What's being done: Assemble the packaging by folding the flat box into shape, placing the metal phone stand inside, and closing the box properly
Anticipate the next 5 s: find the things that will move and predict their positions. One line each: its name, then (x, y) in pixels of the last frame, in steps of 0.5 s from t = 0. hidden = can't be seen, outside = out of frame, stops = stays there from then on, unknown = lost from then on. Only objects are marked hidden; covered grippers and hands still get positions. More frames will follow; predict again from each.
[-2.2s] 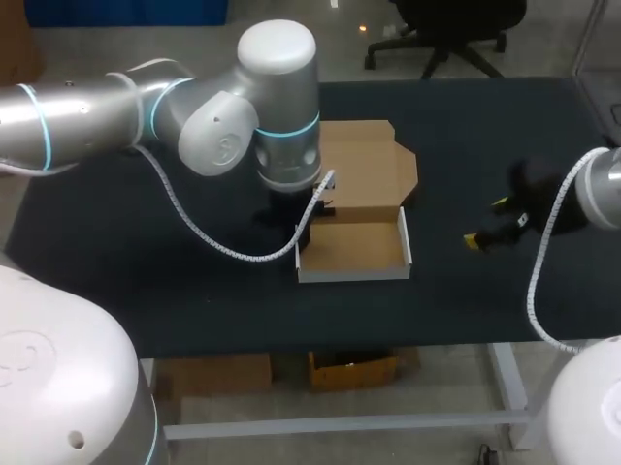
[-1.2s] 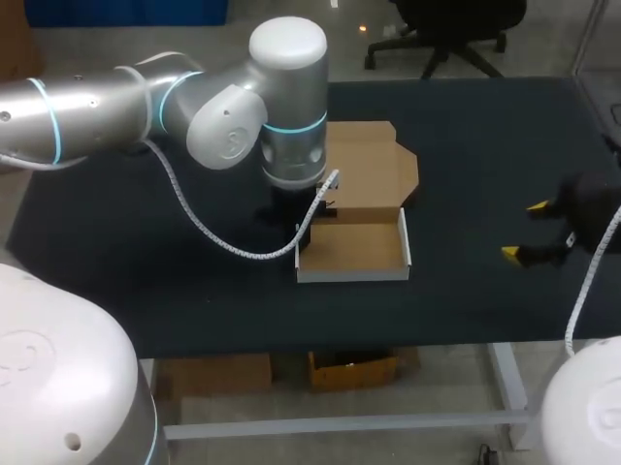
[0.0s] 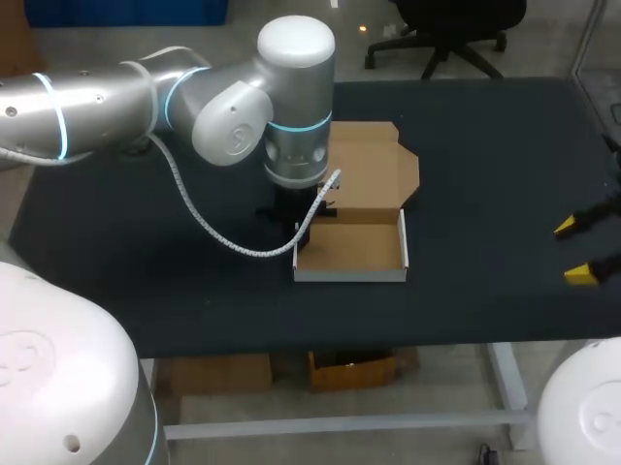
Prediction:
robot's left gripper: (295, 242) (295, 241) (295, 242) (294, 241) (292, 241) (294, 240) (293, 241) (292, 242) (294, 243) (294, 240) (282, 239)

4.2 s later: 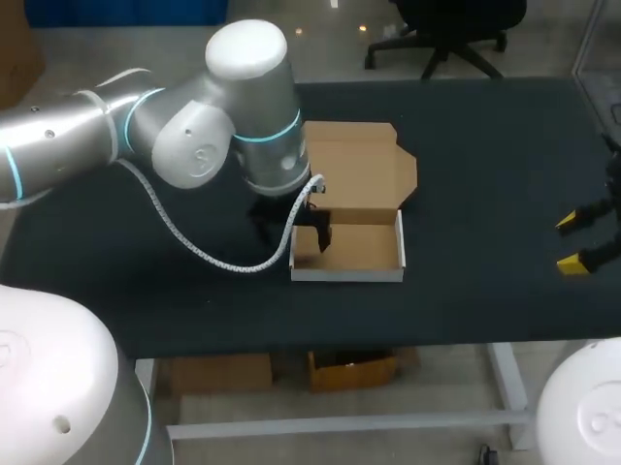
robot's left gripper: (296, 242) (291, 240) (274, 238) (257, 237) (239, 240) (224, 239) (220, 230) (211, 218) (205, 221) (201, 226) (200, 226)
robot's right gripper: (567, 243) (567, 243) (567, 243) (567, 243) (571, 243) (605, 243) outside outside outside outside outside

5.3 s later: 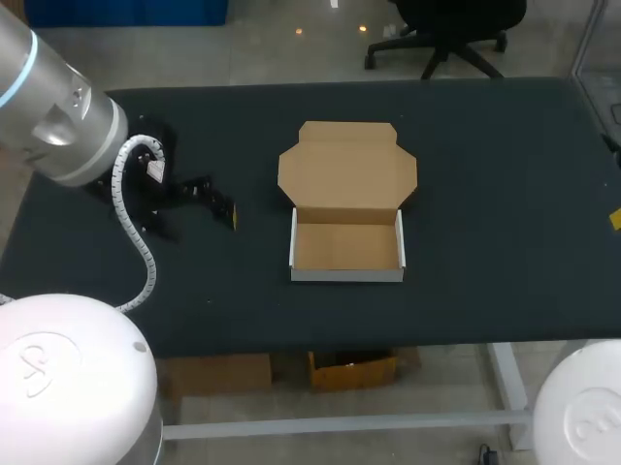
robot's left gripper: (199, 224) (197, 225) (200, 225) (208, 226) (213, 221) (209, 220) (203, 220) (191, 224) (180, 226) (170, 227) (170, 227)
robot's right gripper: outside outside outside outside outside outside (612, 226) stops

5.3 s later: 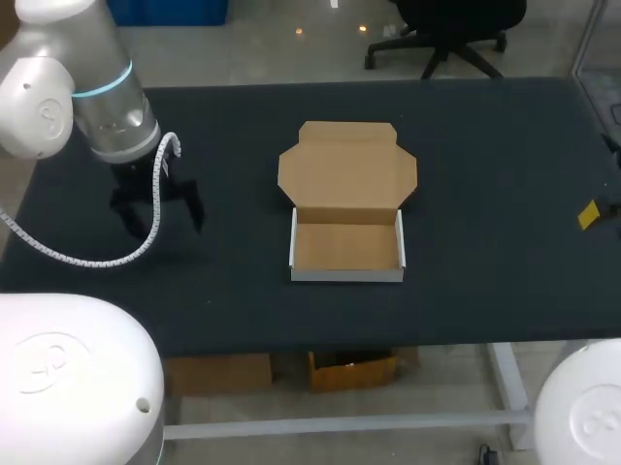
robot's left gripper: (170, 227) (167, 225) (159, 217) (148, 206) (138, 198) (135, 192) (131, 184) (126, 177) (119, 173) (118, 168) (117, 163)

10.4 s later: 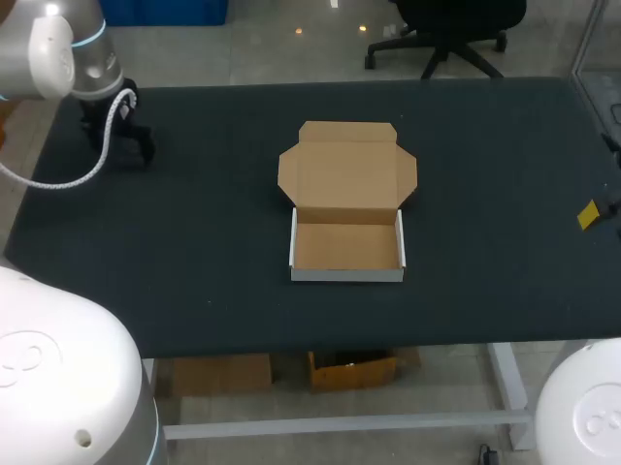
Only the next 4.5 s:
robot's left gripper: (126, 154) (129, 152) (130, 151) (132, 149) (133, 146) (134, 144) (134, 141) stops

